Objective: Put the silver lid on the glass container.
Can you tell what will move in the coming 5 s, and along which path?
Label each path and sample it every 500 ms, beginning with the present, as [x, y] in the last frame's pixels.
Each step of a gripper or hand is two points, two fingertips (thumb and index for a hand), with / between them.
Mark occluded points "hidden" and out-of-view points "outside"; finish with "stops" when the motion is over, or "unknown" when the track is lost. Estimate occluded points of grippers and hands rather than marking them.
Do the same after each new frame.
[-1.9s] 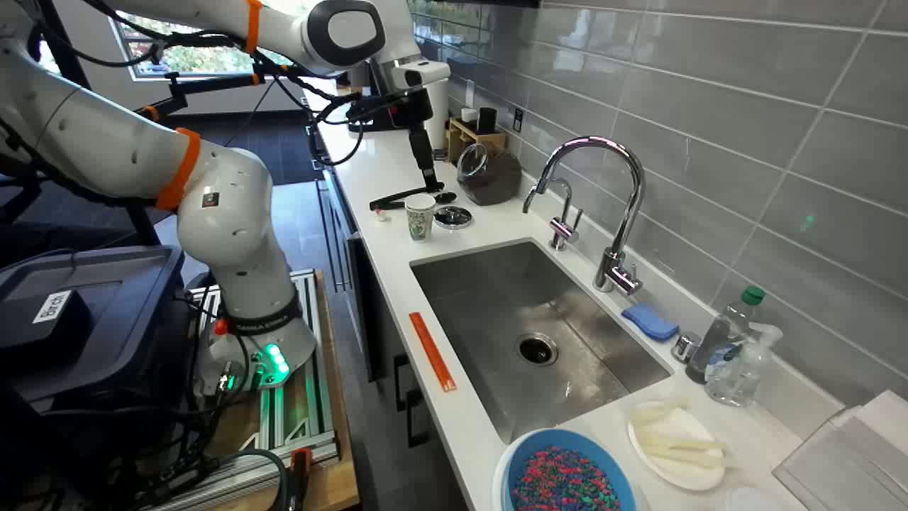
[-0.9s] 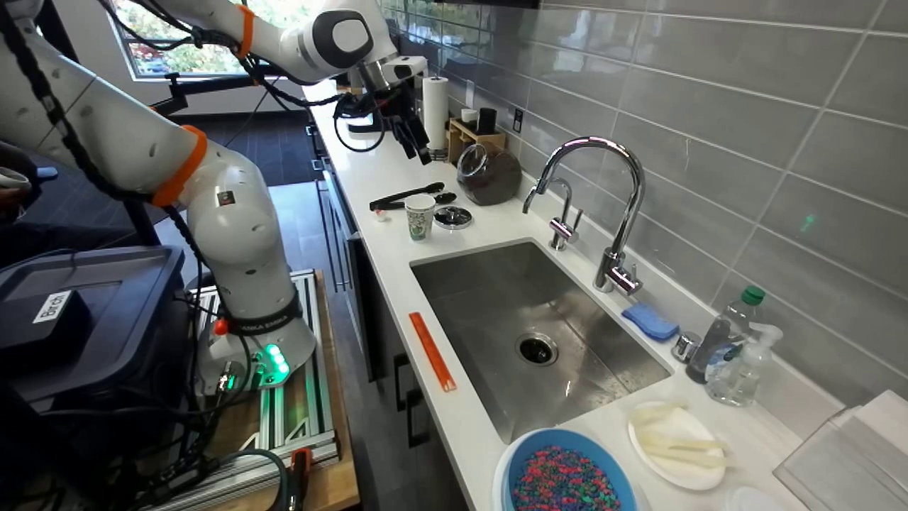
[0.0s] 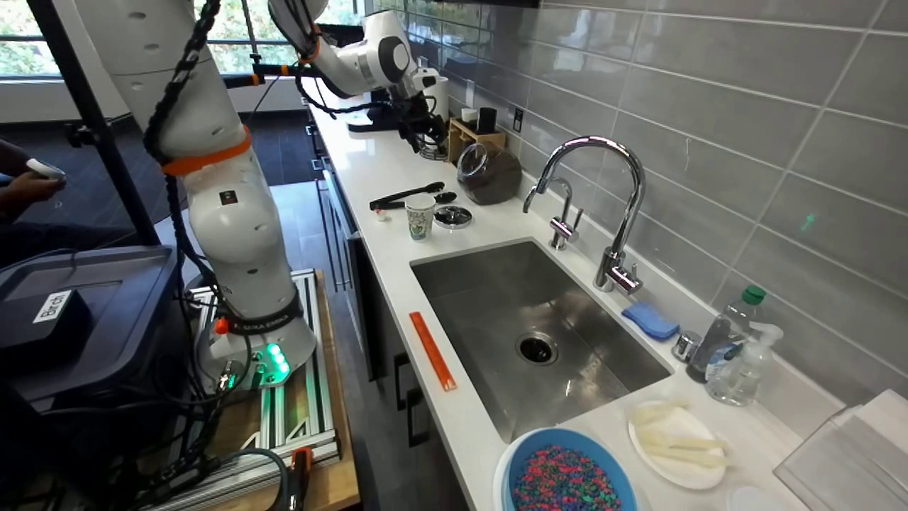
human hand: [45, 172]/[64, 183] outside outside [17, 193]/[36, 204] [28, 199]/[47, 211] [39, 207]/[59, 218] [43, 212]/[64, 222] [44, 214]/[65, 224] [44, 214]/[65, 224] [37, 209]/[58, 220] [19, 193]/[38, 204]
gripper: [443, 153]/[419, 152] [448, 155]/[424, 153] [444, 159]/[420, 157] [439, 182]/[415, 178] [442, 195]/[418, 190] [452, 201]/[428, 197] [460, 206]/[436, 202] [462, 209]/[438, 205] stops

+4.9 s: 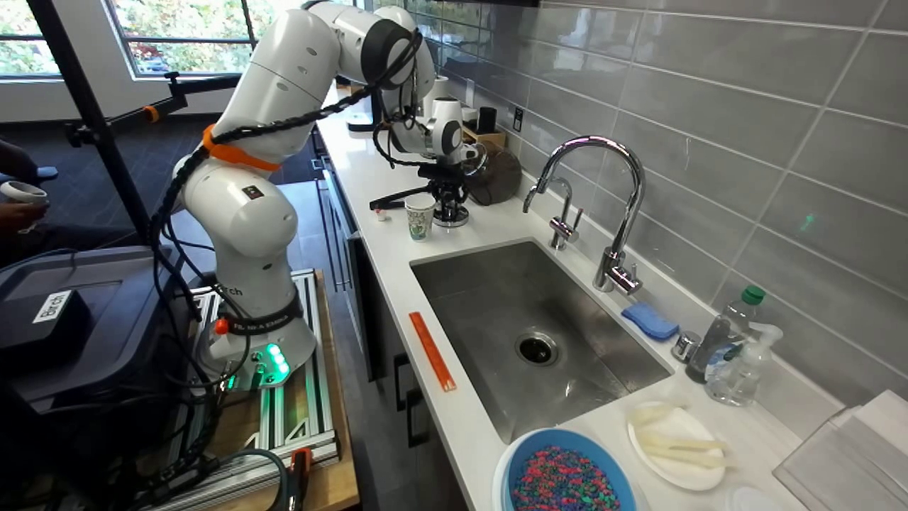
silver lid: [450, 216] [448, 199] [443, 180] [439, 163] [447, 158] [452, 155] [456, 155] [461, 156] stops
human hand: [24, 199]/[45, 210] [7, 177]/[20, 190] [5, 168]/[15, 180] [3, 160]/[12, 170] [9, 155]/[23, 168] [12, 153]/[29, 168] [15, 156]/[32, 170] [14, 157]/[31, 171] [10, 159]/[26, 173] [9, 163]/[26, 177] [11, 166]/[28, 183]
gripper: [457, 212]/[445, 210] [455, 194]/[443, 193] [447, 171]/[435, 171] [446, 159]/[434, 160] [455, 153]/[444, 154] [460, 149]/[450, 150] [464, 148]/[454, 149] [469, 150]/[459, 151] stops

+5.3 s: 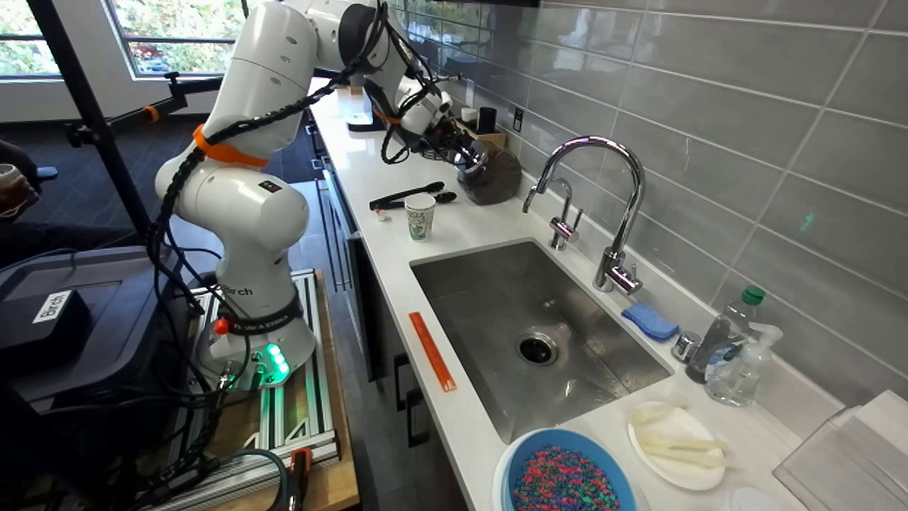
human hand: [11, 169]/[28, 186] [13, 171]/[31, 188] [19, 173]/[37, 190] [24, 174]/[42, 191] [28, 175]/[45, 192] [28, 175]/[45, 192] [24, 172]/[41, 188] [12, 164]/[25, 177] [3, 162]/[10, 173] outside outside
gripper: [473, 151]/[465, 153] [473, 153]/[464, 154] [473, 155]/[464, 156] [473, 156]/[465, 156] [474, 156]/[466, 157] [474, 156]/[466, 157] [476, 159]/[461, 160] [474, 155]/[457, 156] [467, 148]/[449, 148] [457, 142]/[439, 142] [453, 144]/[435, 142]

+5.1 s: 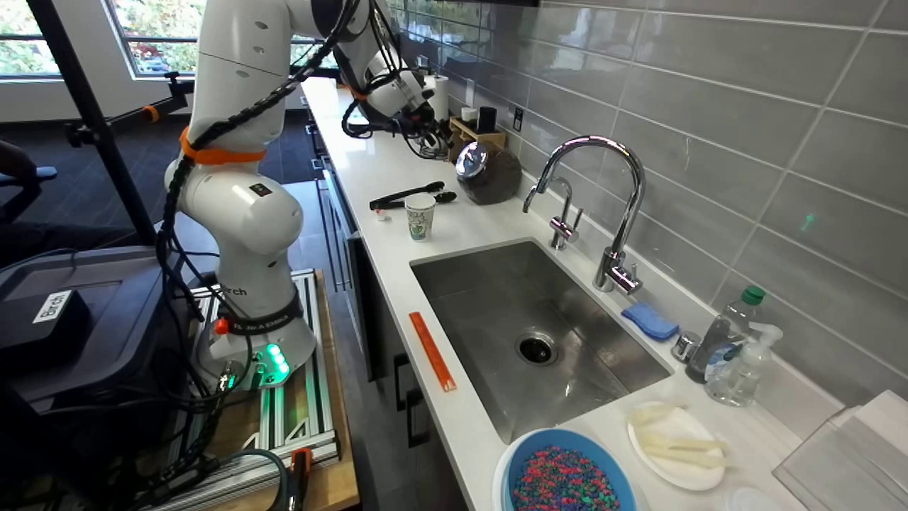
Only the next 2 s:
gripper: [452, 147]/[435, 144] [445, 151]/[427, 147] [436, 154]/[416, 149] [424, 150]/[402, 145] [414, 142]/[392, 138]

